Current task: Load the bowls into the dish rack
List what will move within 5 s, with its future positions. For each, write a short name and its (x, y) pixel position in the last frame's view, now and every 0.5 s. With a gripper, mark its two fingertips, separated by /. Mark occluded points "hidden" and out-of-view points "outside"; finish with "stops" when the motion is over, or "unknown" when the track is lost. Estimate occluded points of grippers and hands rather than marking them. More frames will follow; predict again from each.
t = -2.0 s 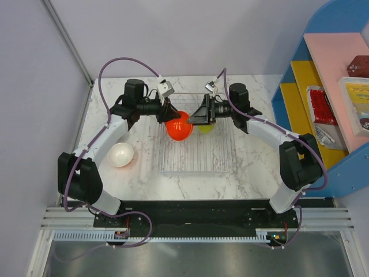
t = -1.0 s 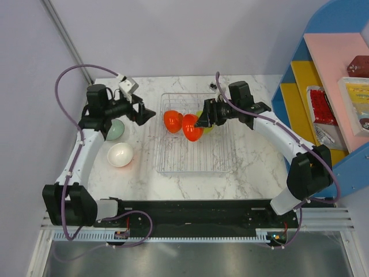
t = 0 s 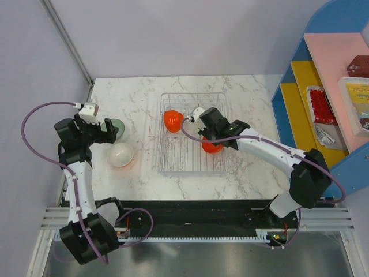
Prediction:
orange bowl: (212, 142) (214, 145) (214, 142) (215, 141) (223, 142) (223, 141) (224, 140) (223, 141) (221, 147) (219, 147) (197, 120)
wire dish rack: (194, 133) (194, 133) (194, 133) (195, 133) (204, 132) stops
orange bowl: (174, 121) (174, 121) (174, 121) (175, 121) (183, 120) hidden hidden hidden (182, 119) stops
lime green bowl: hidden hidden (205, 121) (206, 121) (214, 120) (214, 120) (214, 120) (214, 120) hidden (214, 120) (214, 120)
robot's left gripper: (98, 124)/(117, 127) (102, 124)/(120, 128) (155, 111)/(166, 126) (192, 126)/(200, 138) (200, 125)/(208, 137) (204, 131)/(211, 142) (209, 140)/(216, 150) (211, 136)/(218, 146) (214, 143)/(216, 146) (213, 142)/(213, 142) (192, 115)/(192, 115)
robot's right gripper: (214, 136)/(214, 136) (211, 131)/(212, 131) (222, 118)/(236, 108) (224, 113)/(242, 102) (226, 110)/(245, 99) (227, 110)/(246, 99) (230, 108)/(249, 97) (230, 108)/(249, 97) (231, 109)/(249, 98) (228, 109)/(247, 100) (208, 120)/(218, 115)

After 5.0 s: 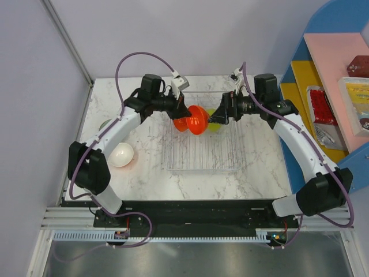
orange bowl: (197, 120) (200, 125) (200, 125) (199, 124) (199, 124) (200, 126) (209, 125) (220, 127) (222, 133) (222, 136) (222, 138)
robot's left gripper: (192, 115)/(192, 115) (195, 120)/(195, 120) (194, 119)/(194, 119) (194, 118)/(194, 118) (193, 118)/(193, 118) (191, 115)/(196, 121) (168, 106)/(178, 115) (118, 119)/(134, 122) (103, 127)/(120, 127) stops
robot's right gripper: (208, 120)/(218, 115) (205, 122)/(211, 120) (205, 122)/(211, 121) (204, 122)/(210, 122) (204, 122)/(208, 122) (204, 123)/(208, 123) (209, 122)/(217, 121) (213, 130)/(225, 124) (215, 137)/(227, 126) (216, 142)/(225, 129) (215, 145)/(223, 132)

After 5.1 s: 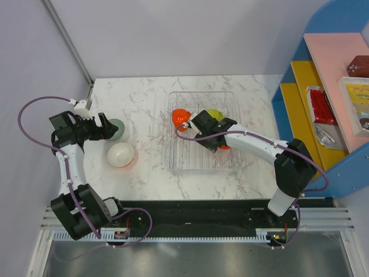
pale green bowl: (112, 130) (112, 130) (112, 130) (112, 130) (112, 130) (116, 129) (130, 122) (160, 107) (185, 117) (188, 118) (191, 118)
robot's left gripper: (101, 128)/(117, 127) (101, 128)/(116, 127) (100, 128)/(116, 127) (89, 125)/(105, 122) (94, 134)/(105, 131) (107, 130)/(108, 130) (114, 123)/(114, 123) (156, 99)/(156, 99) (185, 107)/(185, 107) (187, 109)/(187, 109) (190, 107)/(190, 107)
robot's right gripper: (215, 145)/(223, 132) (213, 145)/(221, 132) (207, 149)/(217, 132) (206, 131)/(220, 114) (209, 133)/(222, 117) (209, 133)/(223, 116) (206, 130)/(221, 117) (196, 111)/(209, 103) (202, 110)/(207, 113) (206, 108)/(207, 112) (205, 111)/(207, 115)

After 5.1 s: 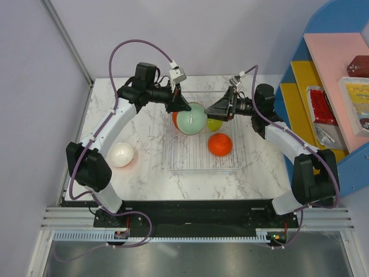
pale green bowl: (192, 118) (193, 119) (193, 119) (193, 120) (195, 120) (198, 126) (199, 137) hidden hidden hidden hidden
robot's left gripper: (191, 108)/(191, 108) (193, 109)/(193, 109) (193, 108)/(193, 108) (193, 108)/(193, 108) (188, 100)/(194, 115) (128, 113)/(141, 119) (107, 128)/(120, 130) (106, 129)/(118, 130) stops
robot's right gripper: (205, 112)/(206, 116) (200, 115)/(202, 120) (198, 120)/(200, 124) (198, 121)/(200, 124) (198, 124)/(201, 126) (199, 125)/(209, 122) (196, 143)/(207, 131) (192, 148)/(197, 133) (190, 146)/(193, 131) (190, 145)/(192, 130) (188, 152)/(190, 133)

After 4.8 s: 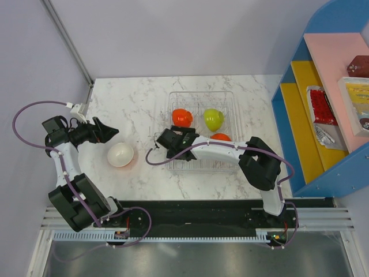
white bowl: (121, 155) (121, 155) (121, 155) (121, 155) (121, 155) (121, 155) (122, 152) (122, 151) (130, 142) (142, 136) (158, 129)
robot's left gripper: (106, 129)/(117, 130) (105, 129)/(117, 131) (104, 129)/(116, 131) (98, 139)/(112, 137) (102, 146)/(116, 148) (114, 152)/(114, 152) (114, 149)/(114, 149) (115, 148)/(115, 148) (123, 140)/(123, 140) (136, 124)/(136, 124) (153, 121)/(153, 121)
robot's right gripper: (189, 149)/(192, 131) (185, 153)/(189, 134) (184, 146)/(190, 127) (185, 135)/(194, 115) (200, 138)/(209, 119) (203, 144)/(212, 126) (199, 144)/(207, 127) (191, 142)/(199, 124) (209, 143)/(218, 125) (214, 141)/(224, 124) (198, 123)/(212, 106)

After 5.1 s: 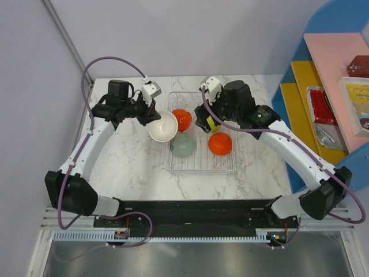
white bowl: (163, 126) (183, 123) (189, 121) (192, 122) (193, 122) (194, 124) (197, 123) (197, 133) hidden hidden hidden
robot's left gripper: (160, 116)/(160, 116) (183, 114)/(183, 114) (188, 109)/(188, 109) (193, 111)/(193, 111) (193, 111)/(193, 111) (192, 104)/(196, 117) (154, 101)/(165, 113) (118, 124)/(131, 128) (118, 126)/(128, 129) stops
robot's right gripper: (196, 122)/(210, 107) (198, 120)/(204, 121) (196, 121)/(199, 122) (196, 121)/(198, 124) (197, 122)/(198, 124) (197, 123)/(198, 125) (199, 124)/(204, 124) (197, 135)/(207, 126) (201, 143)/(208, 130) (201, 152)/(205, 137) (203, 154)/(206, 139)

